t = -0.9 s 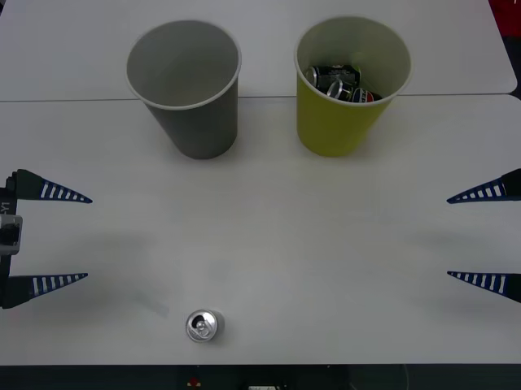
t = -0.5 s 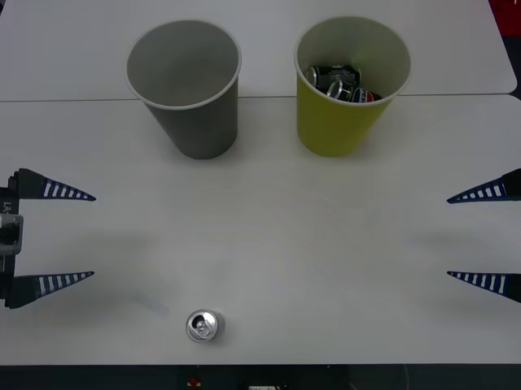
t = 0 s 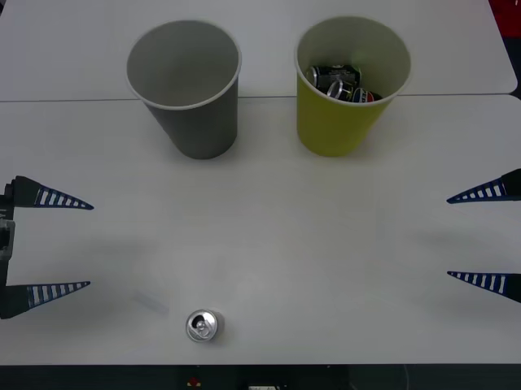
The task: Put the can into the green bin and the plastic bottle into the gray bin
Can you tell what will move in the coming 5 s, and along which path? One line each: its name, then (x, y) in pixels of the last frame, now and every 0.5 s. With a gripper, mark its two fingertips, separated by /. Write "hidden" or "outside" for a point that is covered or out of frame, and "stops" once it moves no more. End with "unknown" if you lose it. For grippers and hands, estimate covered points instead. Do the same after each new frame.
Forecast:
black and silver soda can: (204, 325) (204, 325) (204, 325) (204, 325) (204, 325) (204, 325) (204, 325) (205, 322) (207, 318) (209, 313) (200, 293)
robot's left gripper: (84, 284)/(87, 215) (63, 303)/(74, 232) (74, 322)/(90, 253) (95, 335)/(111, 268) (128, 347)/(143, 283) (163, 348)/(177, 287) (200, 353)/(212, 293) (220, 351)/(228, 294) (223, 328)/(225, 318) (226, 322)/(227, 318) (215, 304)/(215, 300)

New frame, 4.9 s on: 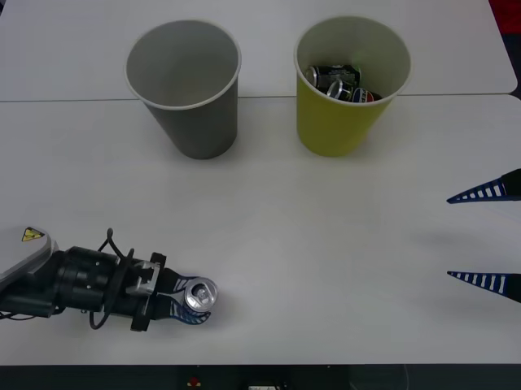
black and silver soda can: (199, 297) (206, 263) (214, 238) (233, 181) (254, 120) (289, 72) (339, 42) (359, 32) (333, 71) (336, 85) (337, 88)
robot's left gripper: (215, 306)/(216, 303) (218, 277)/(218, 273) (227, 244)/(226, 241) (234, 210)/(232, 206) (250, 143)/(248, 139) (299, 71)/(297, 67) (356, 29)/(354, 27) (366, 31)/(356, 20) (382, 54)/(347, 6) (338, 90)/(313, 31) (262, 155)/(251, 89)

